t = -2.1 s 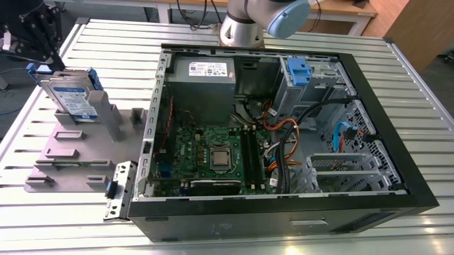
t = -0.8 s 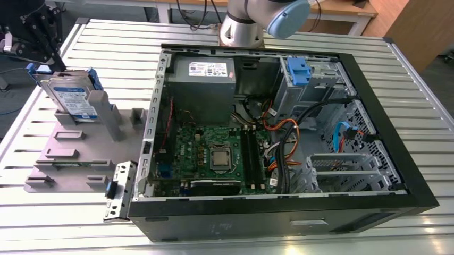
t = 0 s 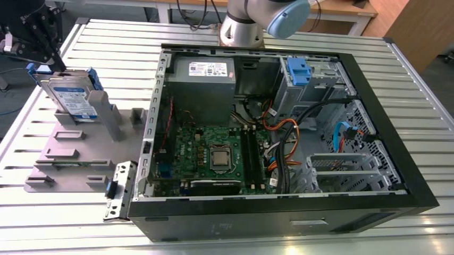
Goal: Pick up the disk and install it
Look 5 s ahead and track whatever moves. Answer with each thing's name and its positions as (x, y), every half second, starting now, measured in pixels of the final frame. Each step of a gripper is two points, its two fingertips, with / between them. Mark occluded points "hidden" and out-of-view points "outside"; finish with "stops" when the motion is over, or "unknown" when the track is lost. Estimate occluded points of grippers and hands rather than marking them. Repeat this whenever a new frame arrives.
black robot gripper: (58, 73)/(62, 69) (57, 74)/(63, 67) (56, 75)/(65, 65) (55, 77)/(66, 63) (54, 78)/(67, 61) (54, 78)/(67, 61) (56, 80)/(67, 63) (58, 83)/(69, 67) (60, 85)/(71, 69) (62, 88)/(72, 72) (63, 88)/(73, 73)

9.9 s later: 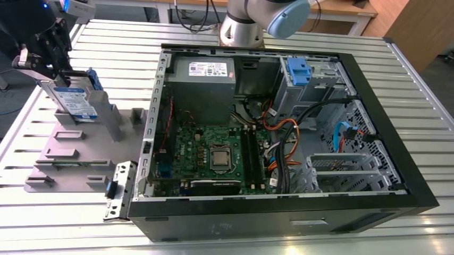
hard disk in blue caddy: (77, 96) (77, 96) (77, 95) (77, 95) (76, 94) (76, 93) (75, 92) (75, 92) (75, 91) (75, 90) (72, 85)
black robot gripper: (66, 86)/(70, 78) (66, 85)/(70, 77) (65, 84)/(70, 76) (65, 84)/(70, 76) (65, 83)/(69, 75) (64, 82)/(68, 74) (63, 81)/(67, 73) (63, 81)/(67, 73) (62, 80)/(67, 72) (61, 79)/(66, 71) (57, 74)/(62, 66)

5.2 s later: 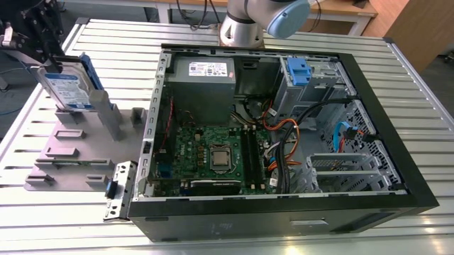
hard disk in blue caddy: (71, 84) (66, 76) (62, 69) (59, 63) (56, 57) (54, 52) (50, 45) (45, 37) (42, 31) (41, 29) (40, 28)
black robot gripper: (55, 72)/(60, 64) (48, 62)/(53, 54) (42, 52)/(47, 45) (37, 45)/(43, 38) (33, 38)/(38, 31) (28, 31)/(34, 24) (22, 22)/(28, 15) (15, 11)/(21, 6) (10, 4)/(16, 0) (9, 2)/(14, 0) outside

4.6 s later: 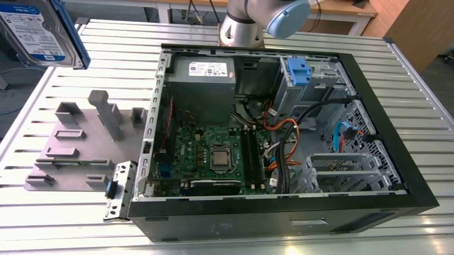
hard disk in blue caddy: (40, 28) (40, 27) (40, 27) (40, 27) (42, 27) (43, 27) (43, 27) (45, 27) (47, 27) stops

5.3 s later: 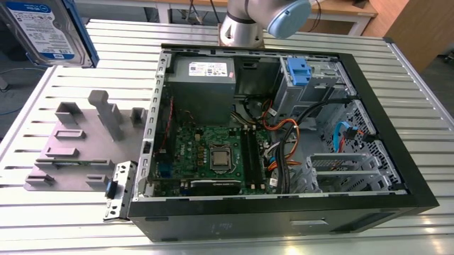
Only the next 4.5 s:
hard disk in blue caddy: (51, 28) (52, 28) (54, 28) (57, 28) (61, 28) (65, 28) (70, 28) (73, 28) stops

